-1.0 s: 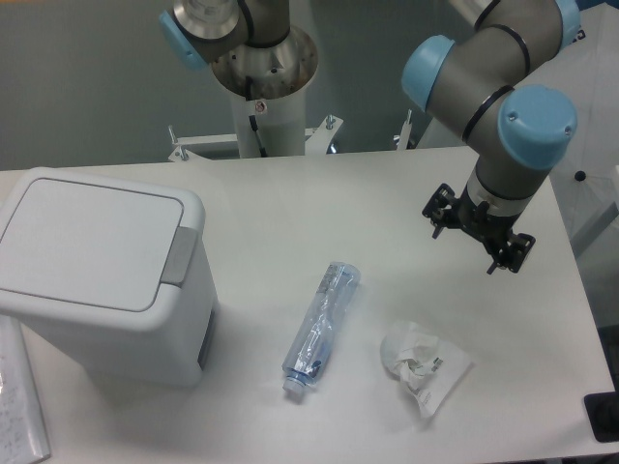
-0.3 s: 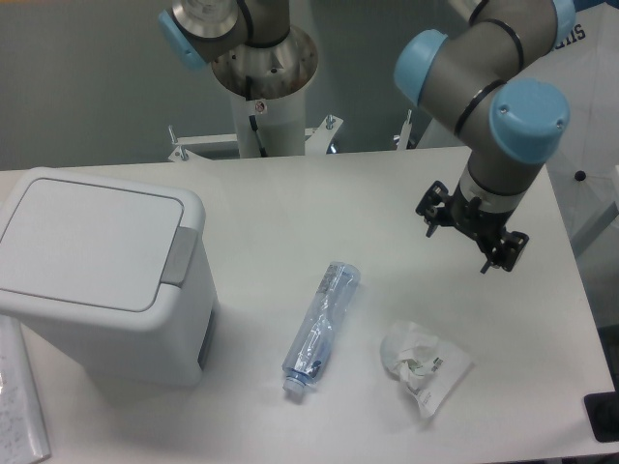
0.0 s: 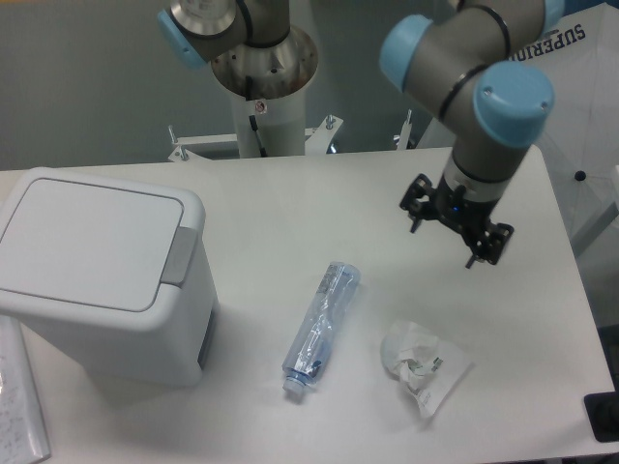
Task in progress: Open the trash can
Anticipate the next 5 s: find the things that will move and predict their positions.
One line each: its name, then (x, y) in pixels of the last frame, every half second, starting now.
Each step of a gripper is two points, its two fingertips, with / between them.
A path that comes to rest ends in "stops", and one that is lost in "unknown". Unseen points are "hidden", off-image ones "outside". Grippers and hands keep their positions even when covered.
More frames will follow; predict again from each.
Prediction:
white trash can lid: (88, 245) (88, 245) (88, 245) (88, 245) (88, 245) (88, 245) (88, 245) (83, 238) (16, 196) (15, 203) (15, 203)
gripper: (473, 264)/(421, 232) (424, 258)/(368, 233) (347, 259)/(287, 233) (288, 255)/(225, 223) (253, 287)/(191, 248) (244, 295)/(184, 256) (254, 301)/(195, 263) (252, 302)/(194, 265) (256, 302)/(197, 264) (346, 297)/(282, 265) (435, 292)/(369, 266)

